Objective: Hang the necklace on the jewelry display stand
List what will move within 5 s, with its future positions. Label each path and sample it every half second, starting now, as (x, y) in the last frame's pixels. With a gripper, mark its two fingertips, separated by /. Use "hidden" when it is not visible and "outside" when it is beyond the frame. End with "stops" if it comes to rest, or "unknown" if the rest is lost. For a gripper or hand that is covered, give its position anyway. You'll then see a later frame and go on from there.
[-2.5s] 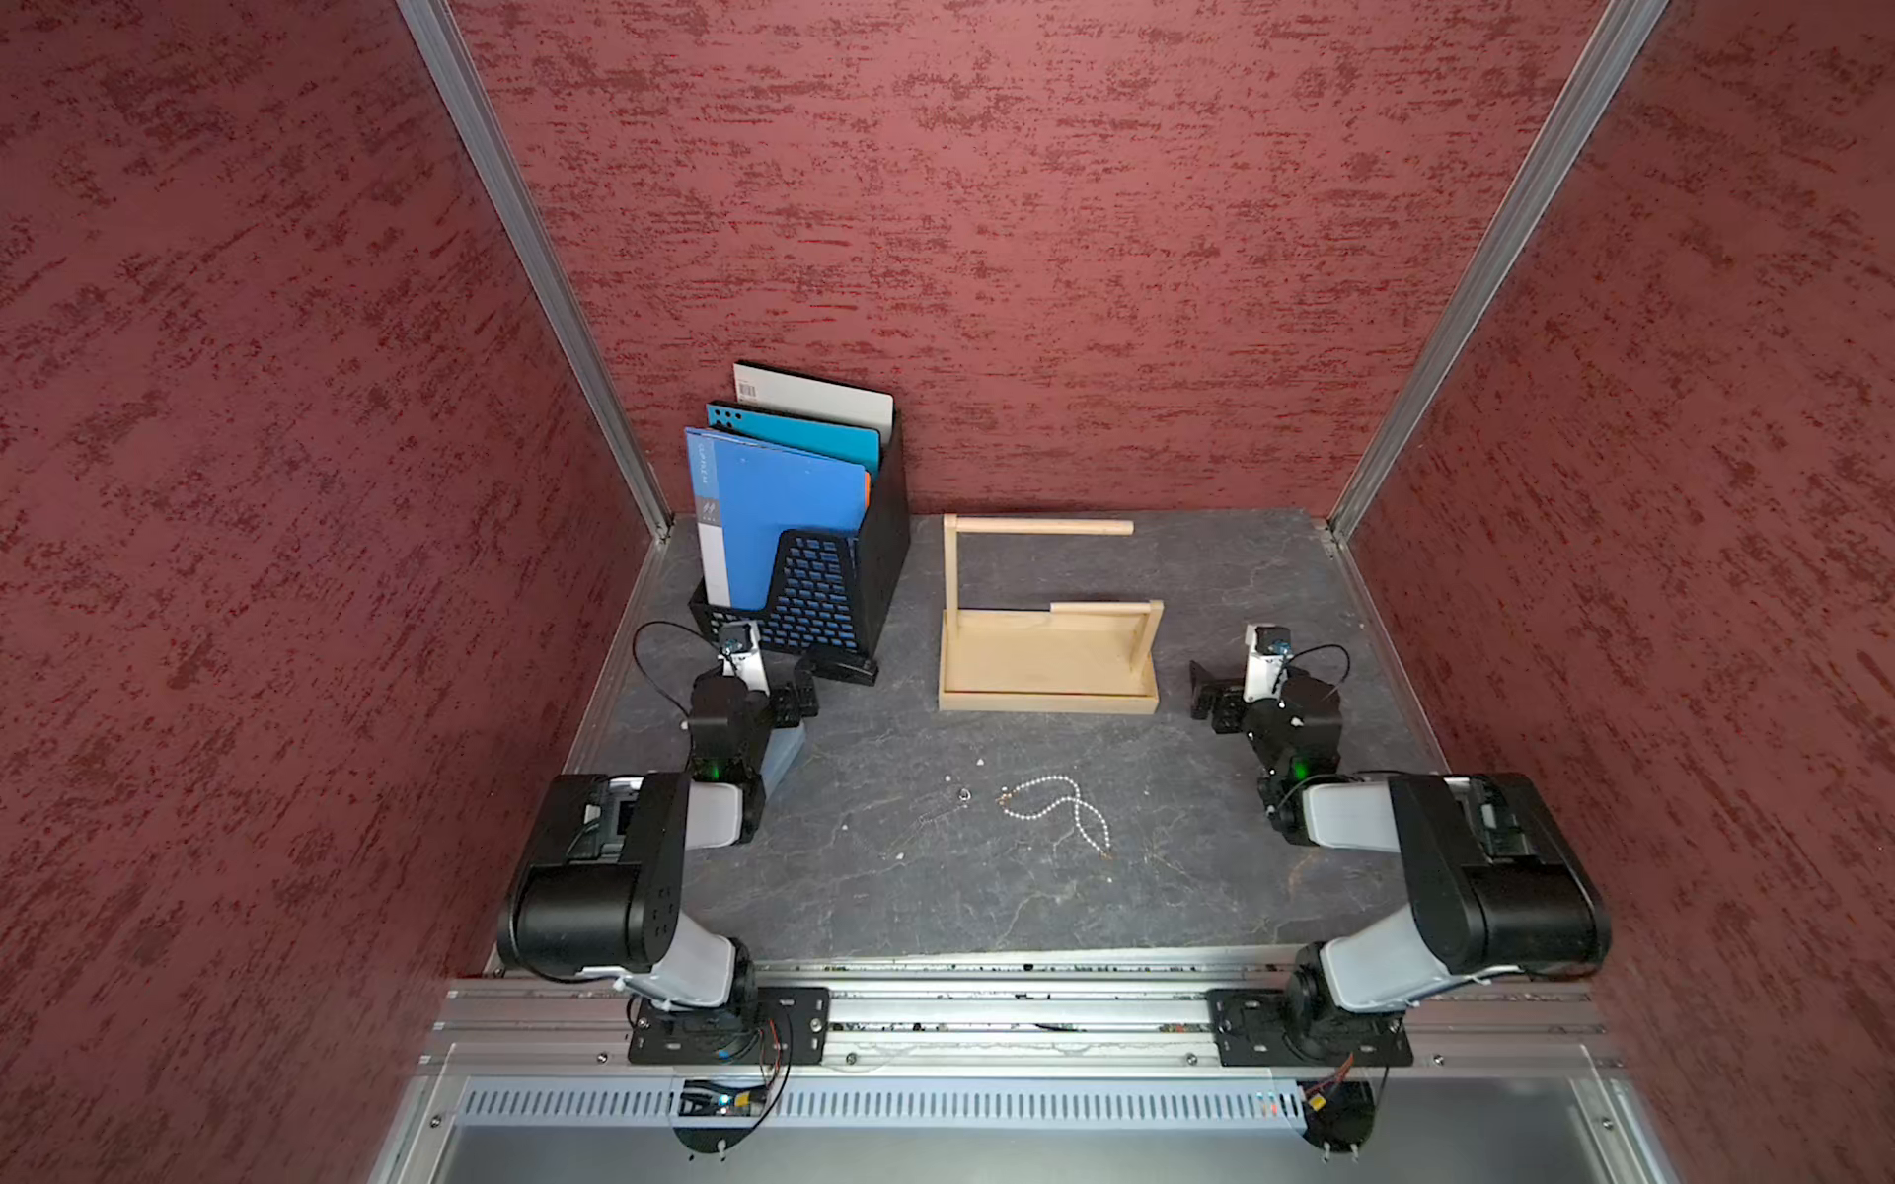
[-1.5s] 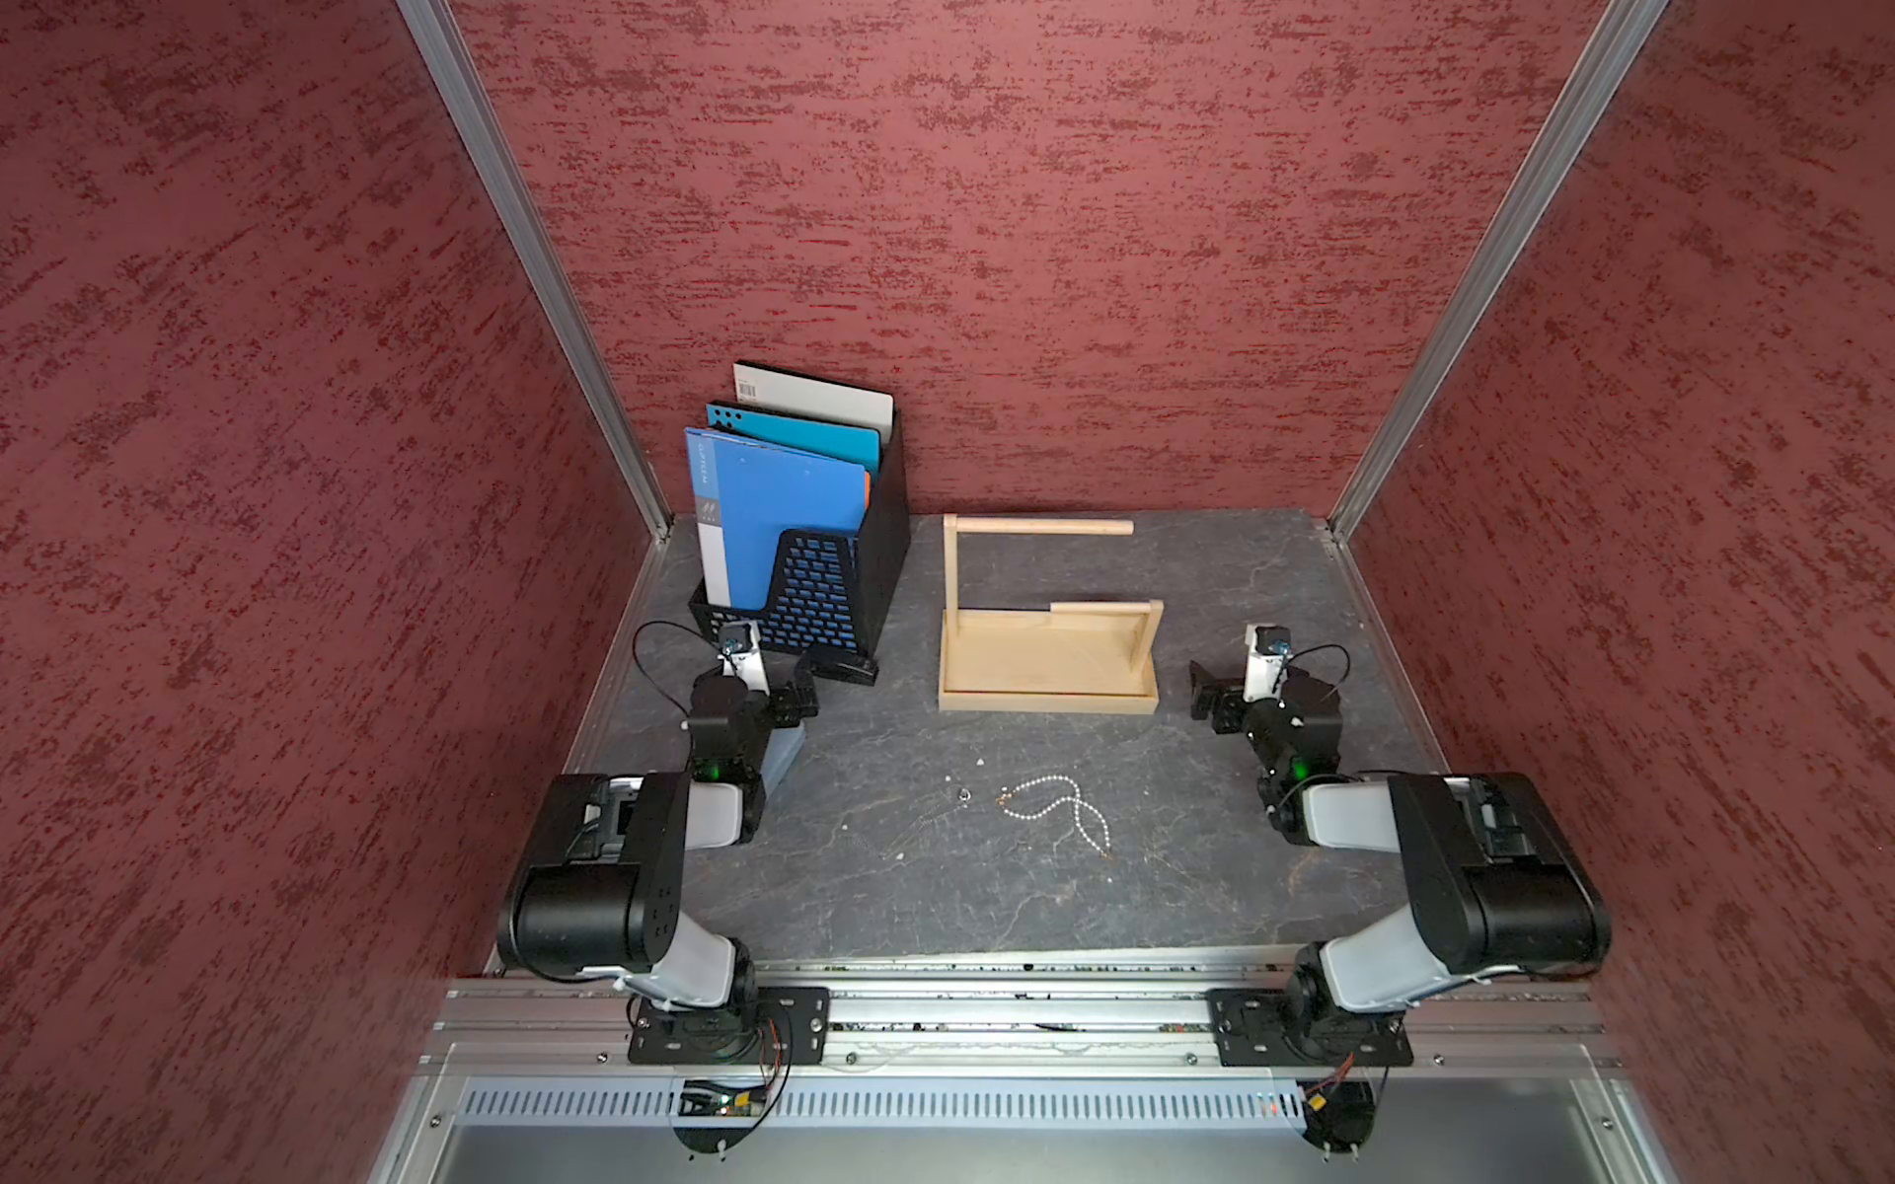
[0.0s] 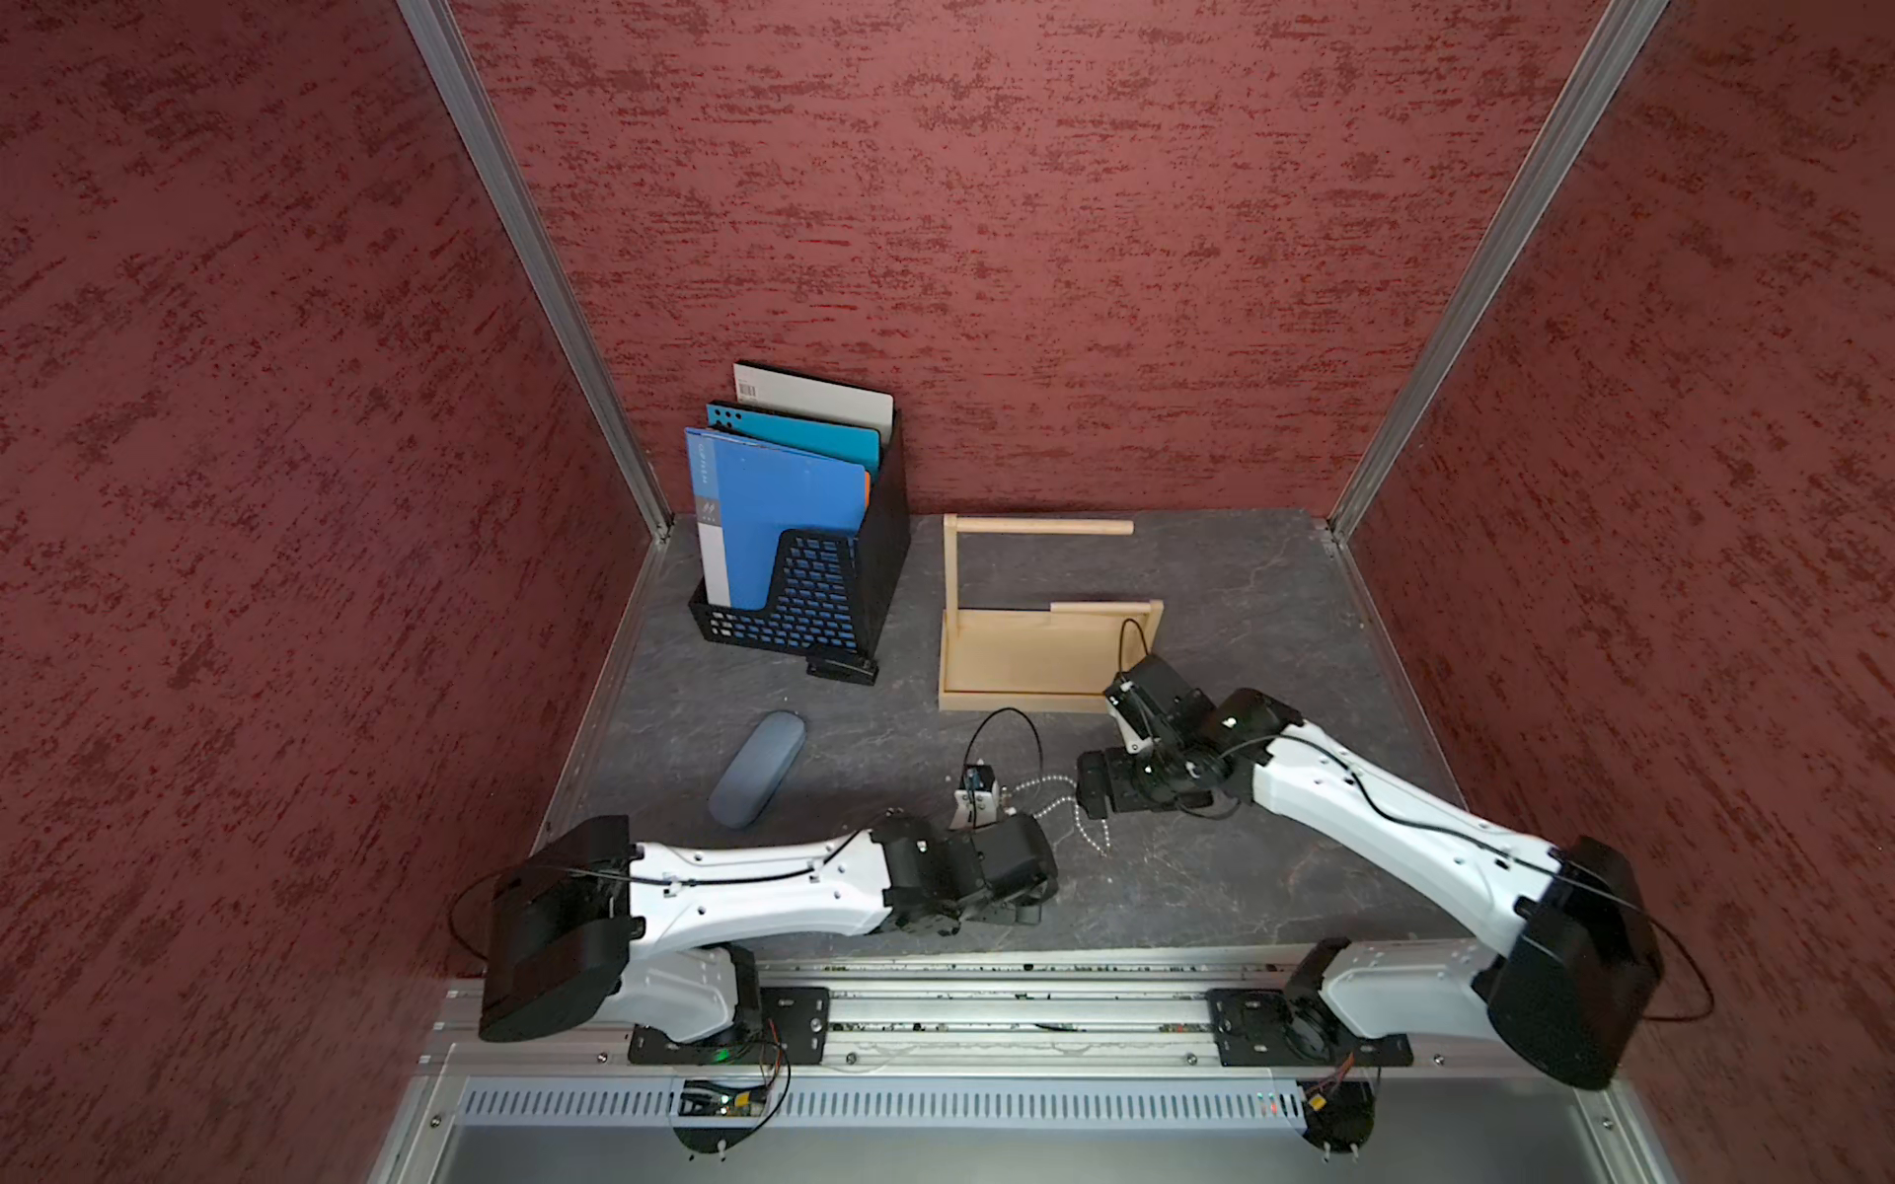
white pearl necklace: (1060, 811) (1060, 811) (1060, 807) (1064, 785) (1073, 735) (1082, 696) (1091, 699) (1100, 701) (1105, 666) (1109, 622) (1113, 577)
robot's left gripper: (952, 875)/(1030, 885) (920, 897)/(998, 897) (941, 898)/(1018, 906) (938, 867)/(1016, 879) (931, 752)/(994, 772) (1022, 693)/(1062, 718) (1061, 673)/(1087, 690) (1097, 670)/(1101, 673) (1081, 665)/(1083, 666) (1066, 620)/(1068, 621) (1090, 555)/(1092, 555)
robot's right gripper: (1081, 797)/(1153, 790) (1071, 803)/(1089, 800) (1061, 801)/(1078, 797) (1083, 789)/(1085, 788) (1094, 702)/(1096, 701) (1111, 656)/(1113, 654) (1107, 674)/(1109, 673) (1123, 676)/(1125, 674) (1142, 646)/(1145, 644) (1109, 578)/(1112, 577) (1119, 510)/(1121, 509)

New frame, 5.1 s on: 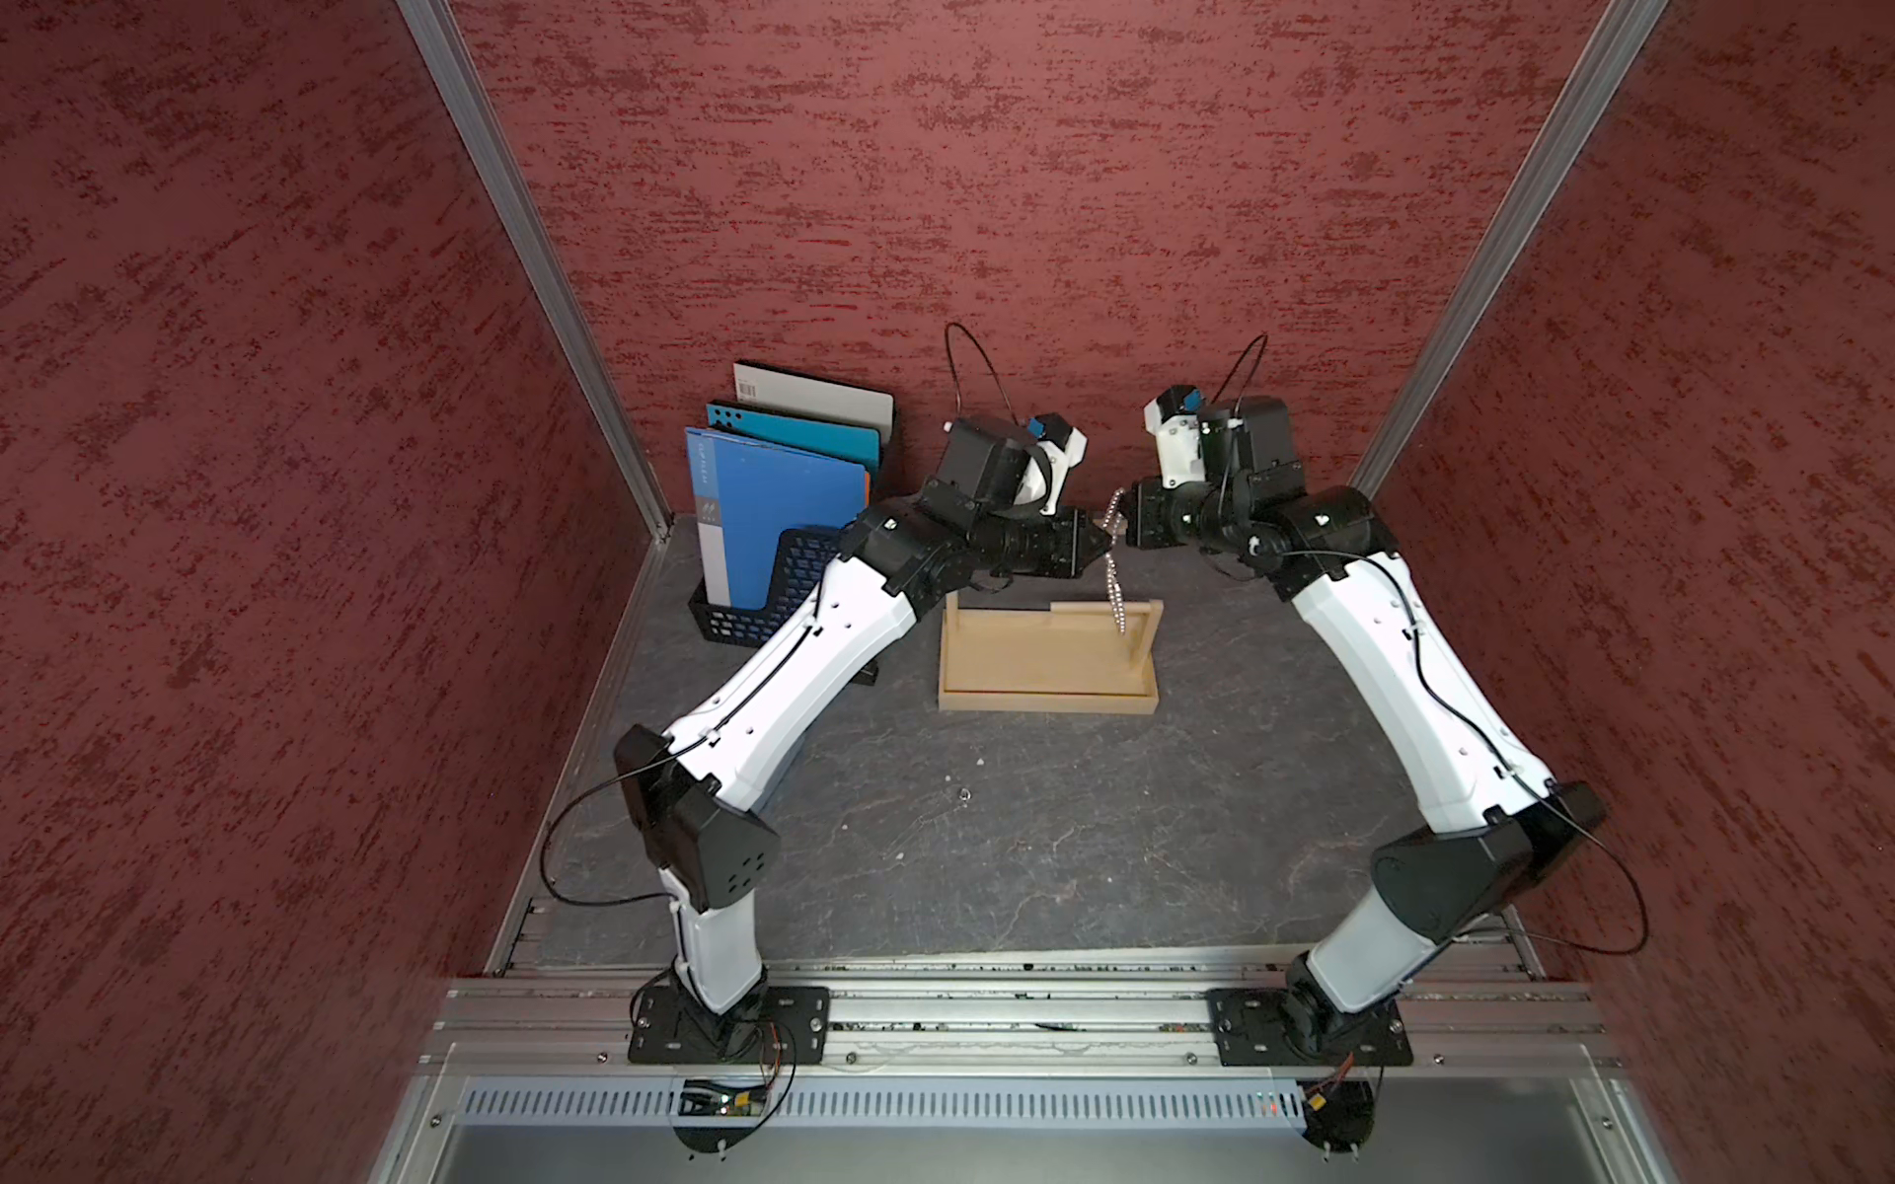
white pearl necklace: (1113, 568) (1116, 559) (1118, 550) (1095, 543) (1026, 545) (995, 548) (989, 556) (980, 571) stops
robot's left gripper: (1106, 544)/(1108, 544) (1146, 526)/(1148, 526) (1142, 523)/(1144, 523) (1097, 524)/(1099, 524) (1012, 516)/(1014, 516) (977, 519)/(979, 518) (981, 528)/(983, 528) (976, 549)/(978, 548) (971, 560)/(975, 559) (962, 561)/(978, 556) (952, 552)/(973, 546)
robot's right gripper: (1129, 501)/(1131, 500) (1184, 485)/(1187, 485) (1171, 501)/(1173, 501) (1128, 484)/(1130, 484) (1038, 473)/(1040, 473) (999, 494)/(1001, 494) (1003, 494)/(1005, 494) (989, 493)/(1016, 491) (993, 499)/(1024, 494) (1000, 510)/(1037, 502) (1006, 489)/(1046, 482)

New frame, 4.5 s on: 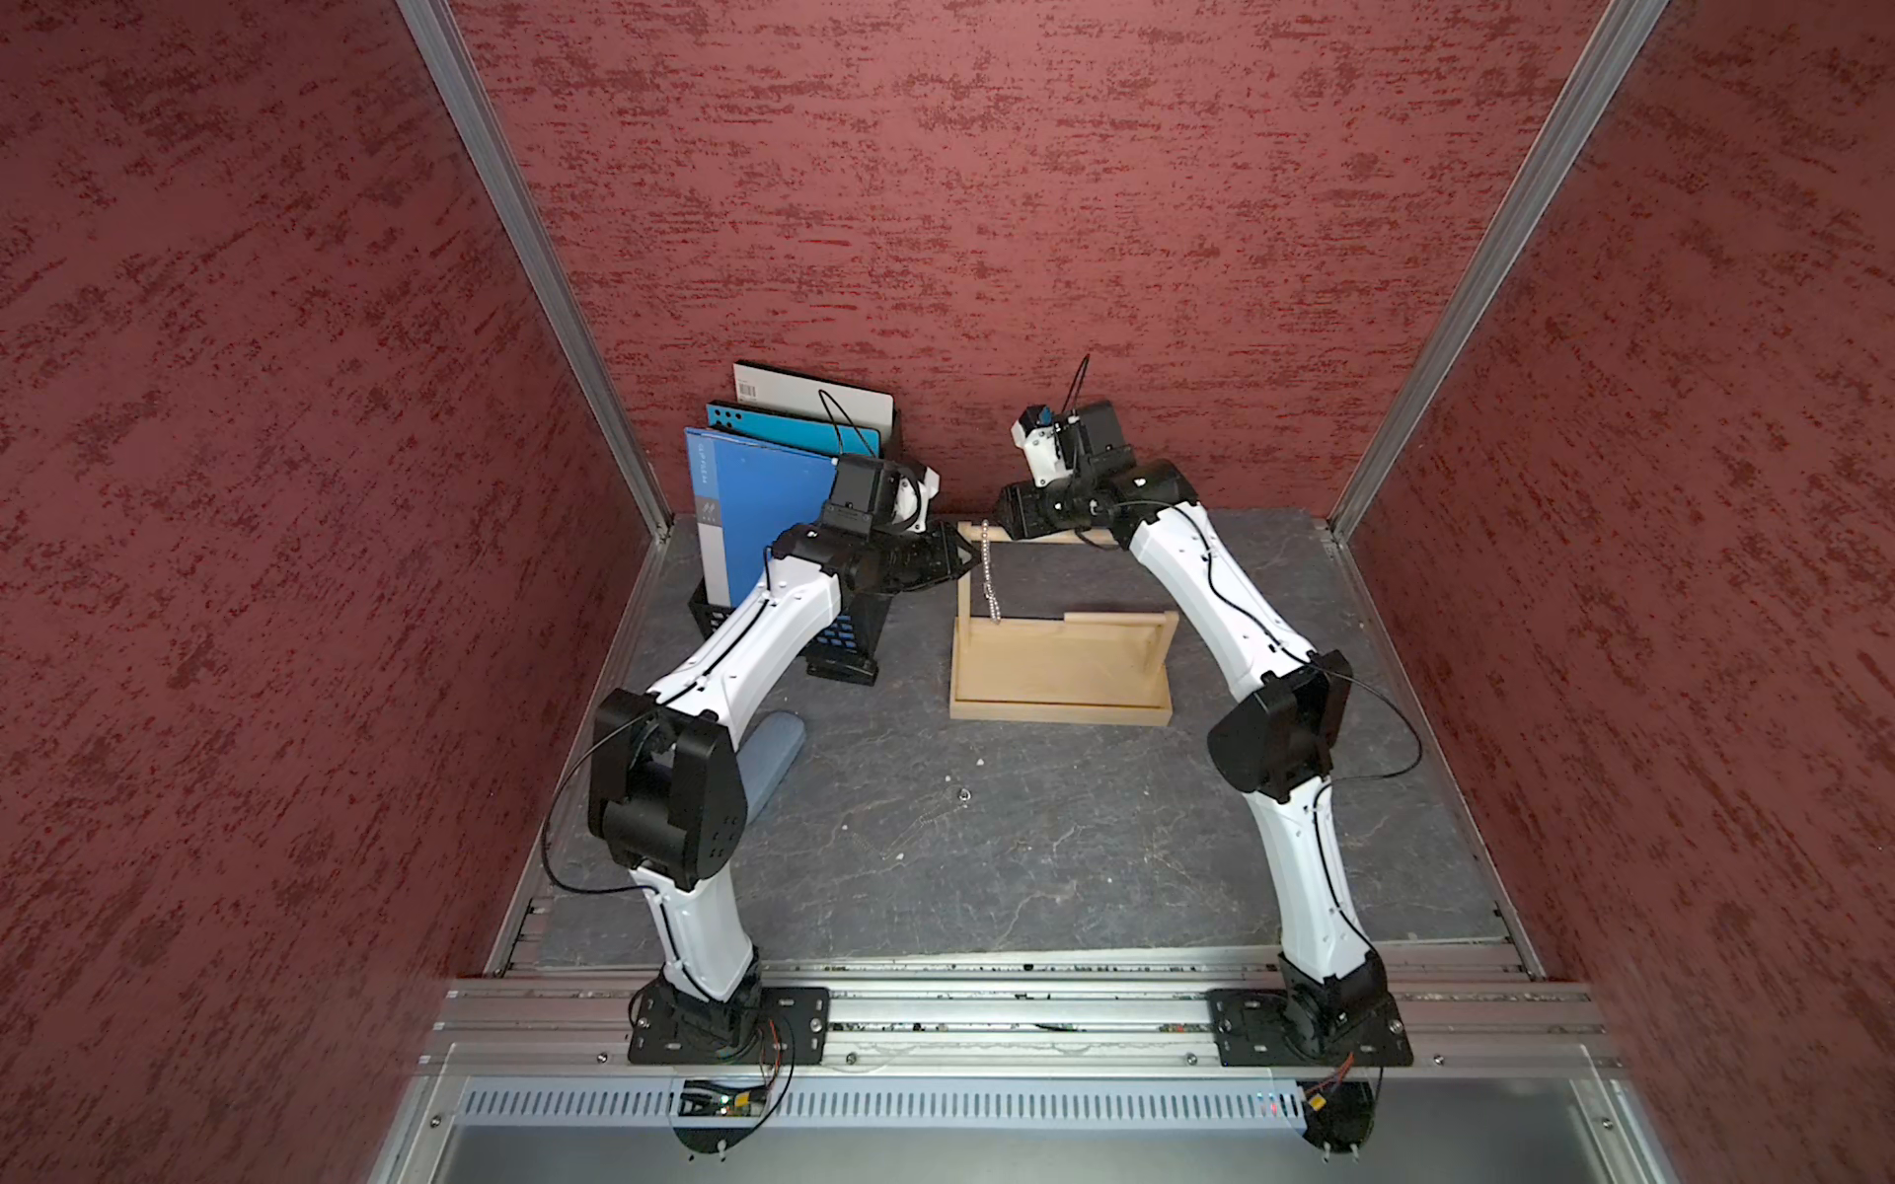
robot's left gripper: (962, 561)/(978, 556) (952, 552)/(973, 546) (921, 554)/(946, 549) (926, 780)/(953, 781) (973, 859)/(1003, 864) (1050, 881)/(1083, 890) (1046, 881)/(1080, 890) (1042, 881)/(1076, 890) stops
robot's right gripper: (1000, 510)/(1037, 502) (1006, 489)/(1046, 482) (1048, 476)/(1096, 469) (1150, 698)/(1197, 694) (1154, 820)/(1197, 826) (1138, 826)/(1163, 828) (1125, 822)/(1143, 822) (1123, 823)/(1146, 822) (1141, 818)/(1142, 818) (1133, 798)/(1155, 797) (1129, 814)/(1146, 813)

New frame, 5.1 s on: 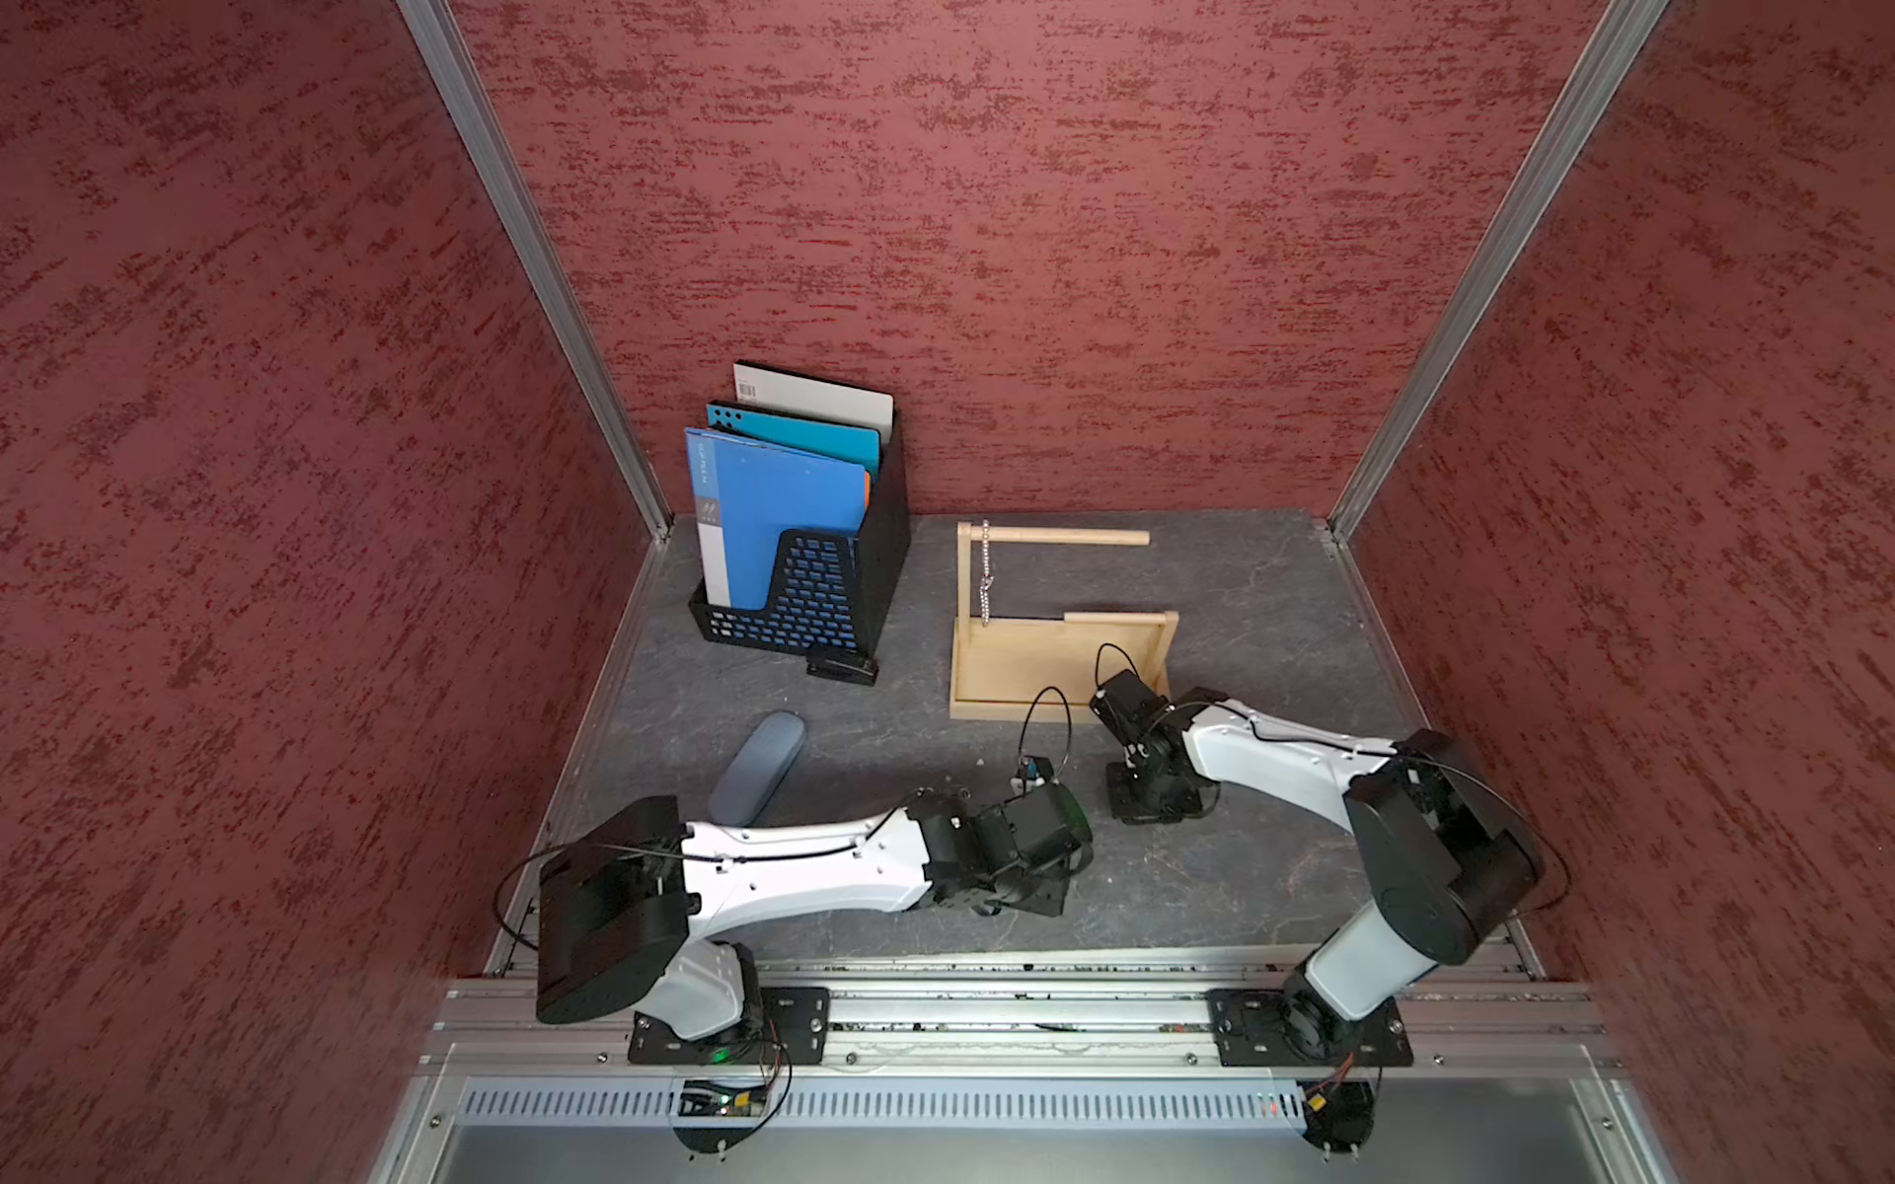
thin chain necklace: (1090, 847) (1091, 826) (1092, 805) (1107, 780) (1116, 773) (1116, 776) (1116, 772) (1106, 770) (1089, 771) (1074, 778) (1069, 778)
robot's left gripper: (1030, 875)/(1065, 883) (1024, 876)/(1060, 884) (996, 816)/(1035, 826) (1033, 744)/(1068, 773) (1083, 727)/(1103, 747) (1105, 744)/(1113, 752) (1114, 733)/(1120, 740) (1104, 740)/(1104, 740) (1082, 727)/(1082, 727) stops
robot's right gripper: (1130, 817)/(1146, 816) (1144, 821)/(1145, 821) (1151, 752)/(1152, 752) (1157, 704)/(1158, 704) (1129, 730)/(1130, 729) (1121, 734)/(1122, 734) (1118, 737)/(1119, 736) (1130, 734)/(1134, 731) (1108, 757)/(1132, 740) (1069, 768)/(1087, 754) (1064, 760)/(1076, 750)

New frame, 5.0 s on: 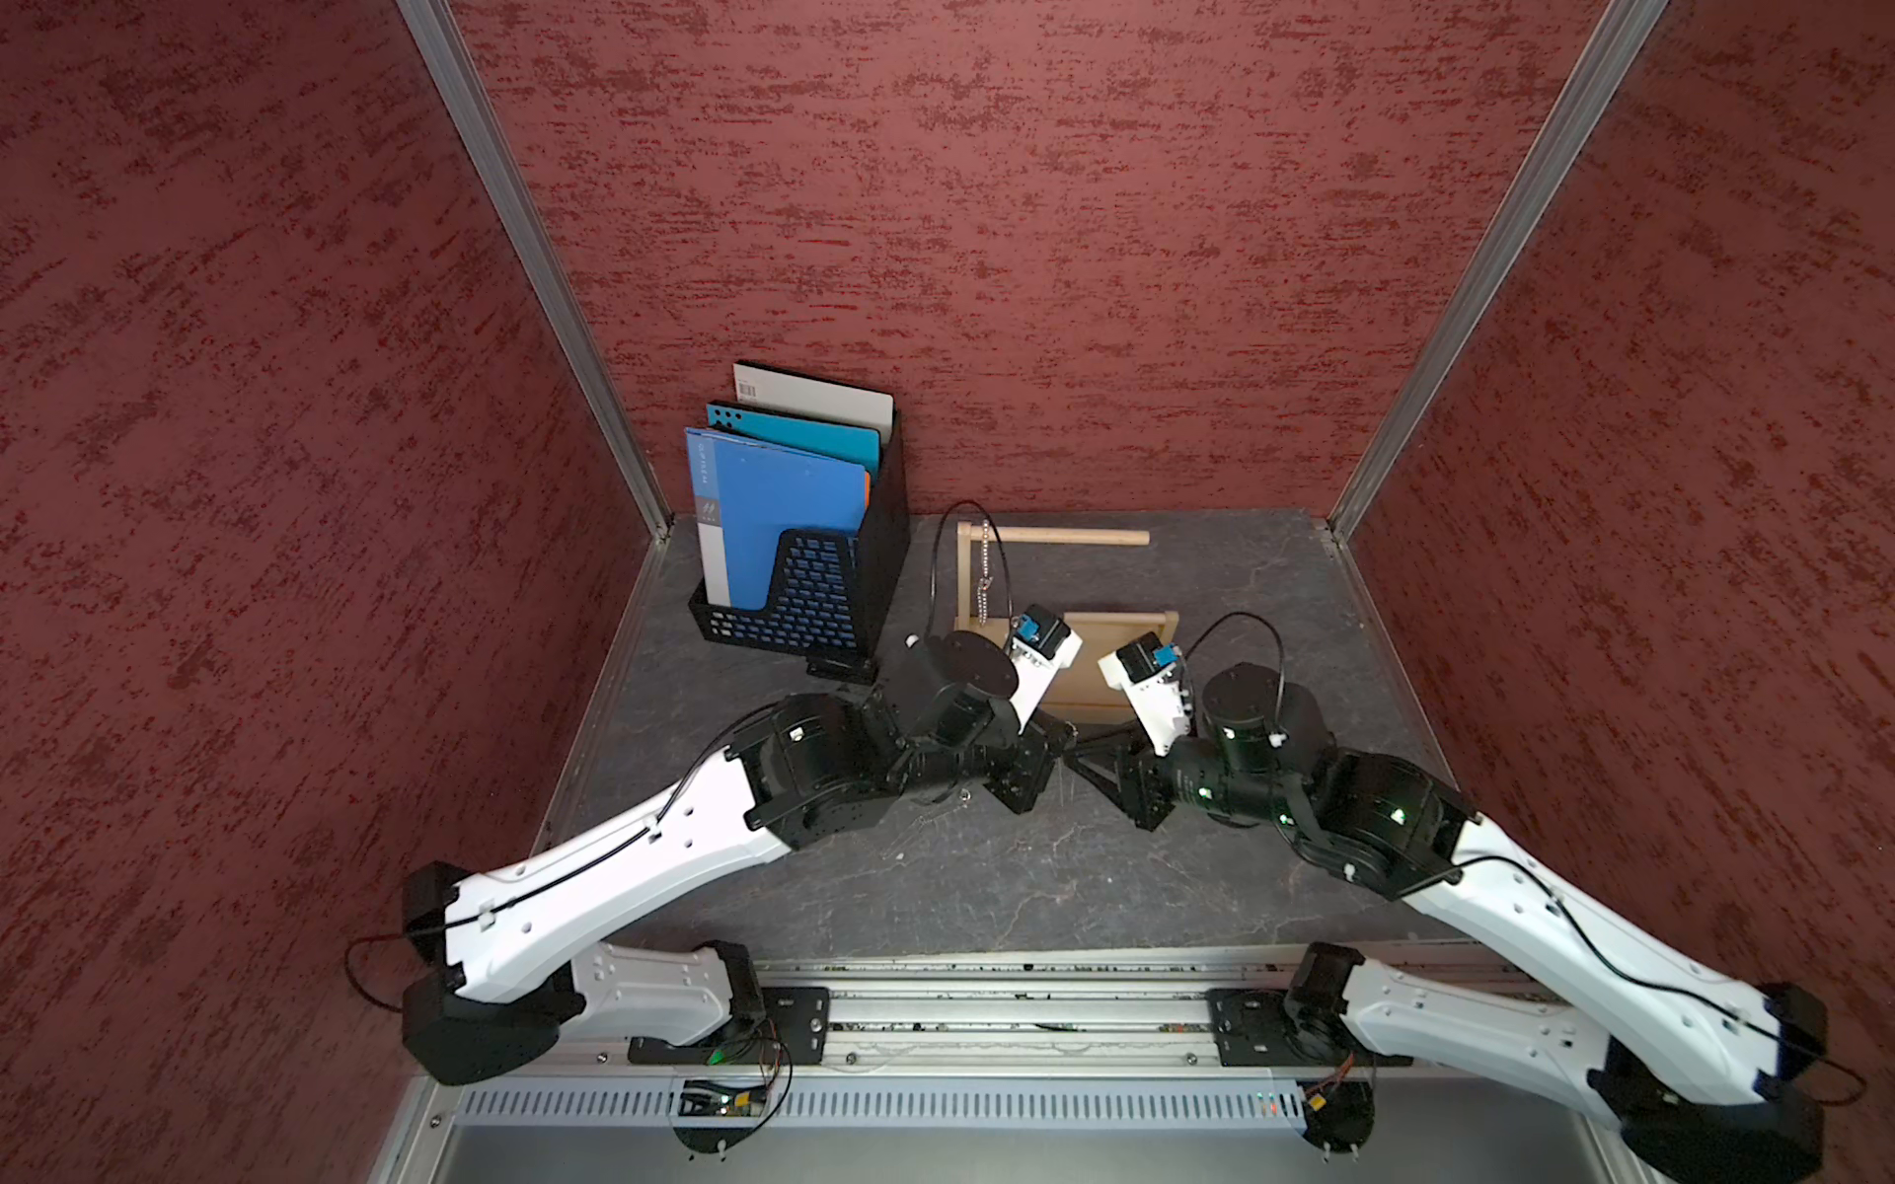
thin chain necklace: (1069, 778) (1075, 766) (1081, 754) (1095, 699) (1108, 639) (1122, 598) (1152, 582) (1142, 577) (1123, 572) (1096, 570) (1048, 574)
robot's left gripper: (1068, 731)/(1068, 731) (1067, 726)/(1067, 726) (1053, 736)/(1053, 736) (1071, 681)/(1071, 681) (1096, 600)/(1096, 600) (1122, 562)/(1122, 562) (1151, 542)/(1151, 542) (1154, 542)/(1154, 542) (1133, 530)/(1133, 530) (1103, 554)/(1103, 554) (1053, 529)/(1053, 529)
robot's right gripper: (1064, 760)/(1076, 750) (1060, 746)/(1060, 746) (1104, 714)/(1104, 713) (1114, 642)/(1115, 642) (1132, 564)/(1133, 564) (1150, 531)/(1150, 531) (1176, 521)/(1177, 521) (1174, 508)/(1175, 508) (1156, 499)/(1157, 499) (1102, 484)/(1103, 484) (1069, 498)/(1070, 498)

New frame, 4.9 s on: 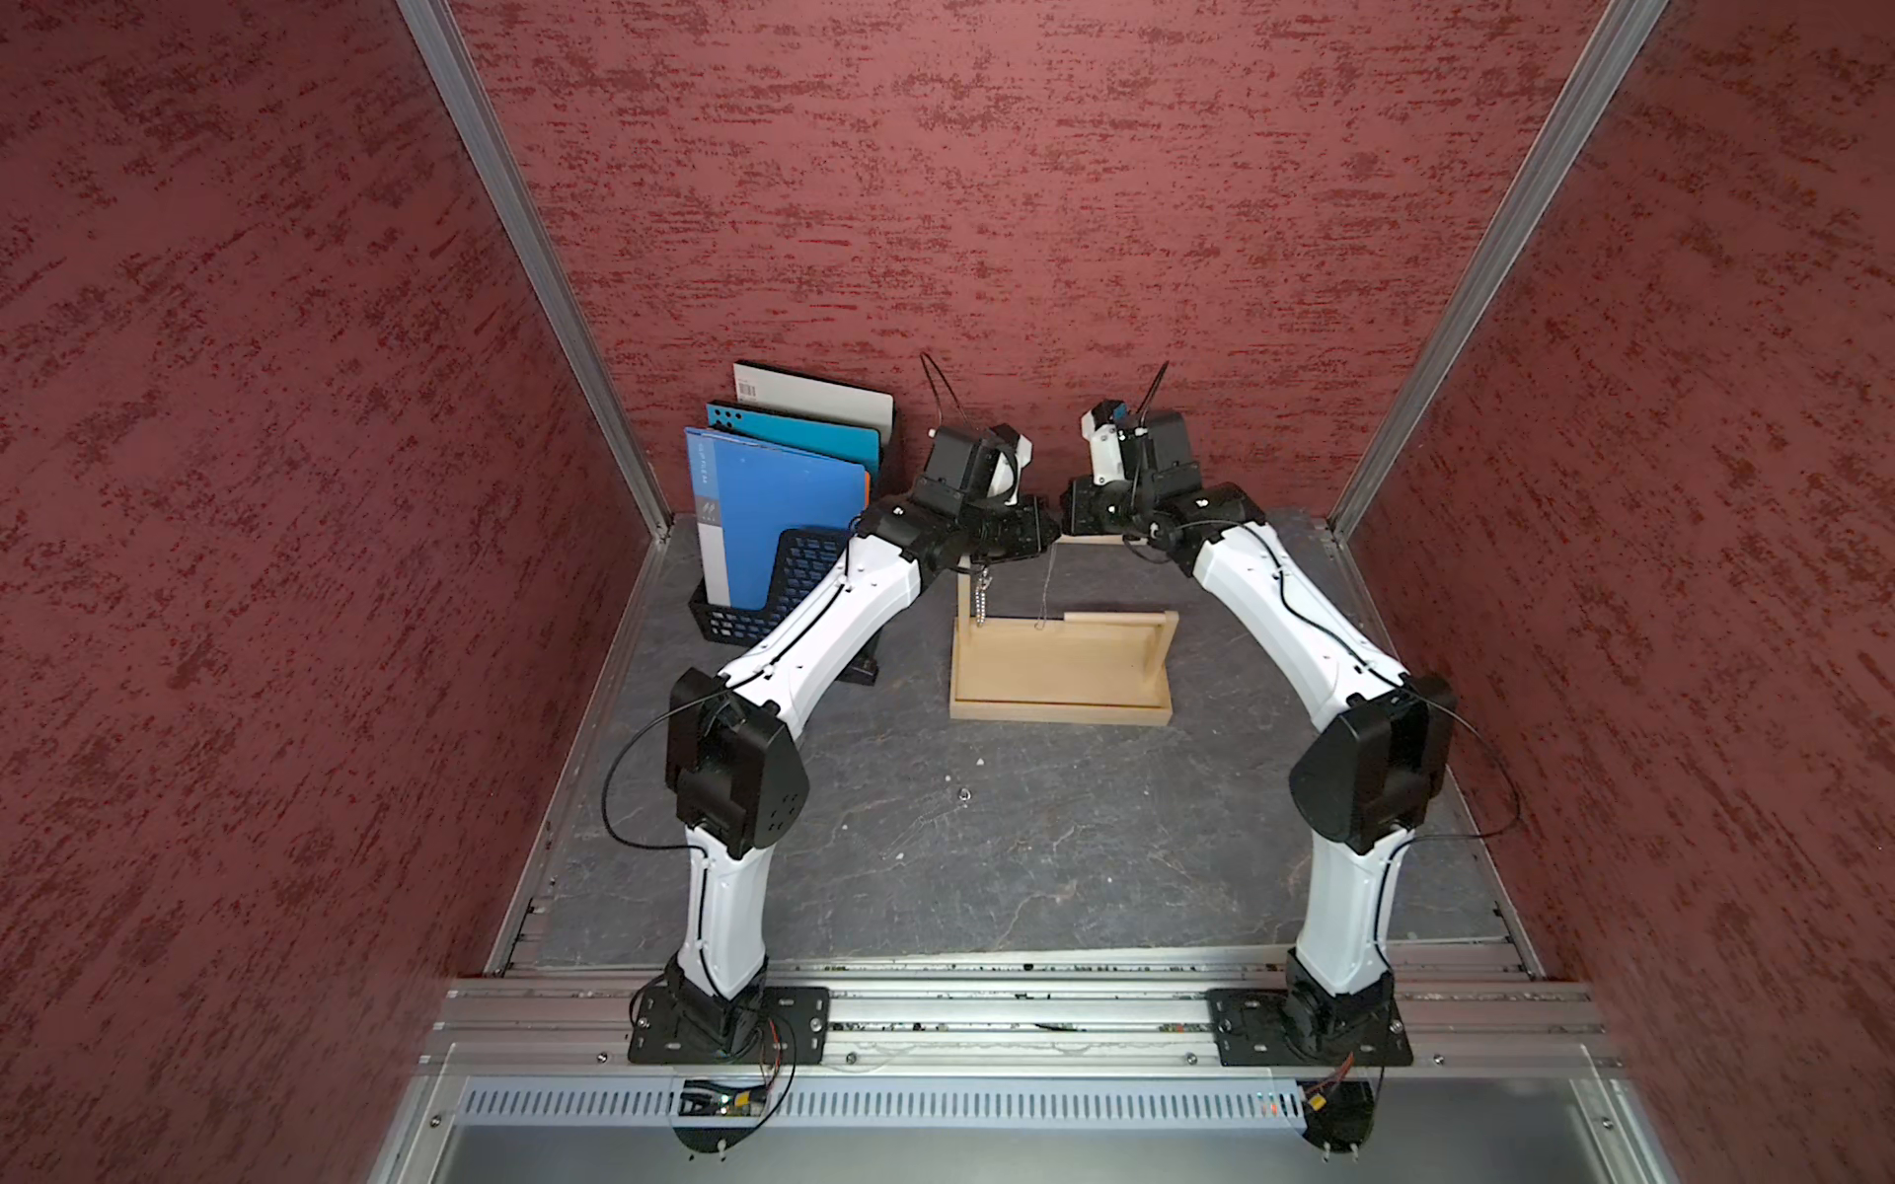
robot's left gripper: (1058, 531)/(1058, 531) (1033, 522)/(1033, 522) (1033, 528)/(1033, 528) (1033, 533)/(1037, 532) (1031, 532)/(1043, 529) (1026, 532)/(1040, 529) (1018, 527)/(1041, 523) (1017, 551)/(1041, 548) (1008, 600)/(1035, 596) (1009, 587)/(1037, 583) (1005, 563)/(1034, 560)

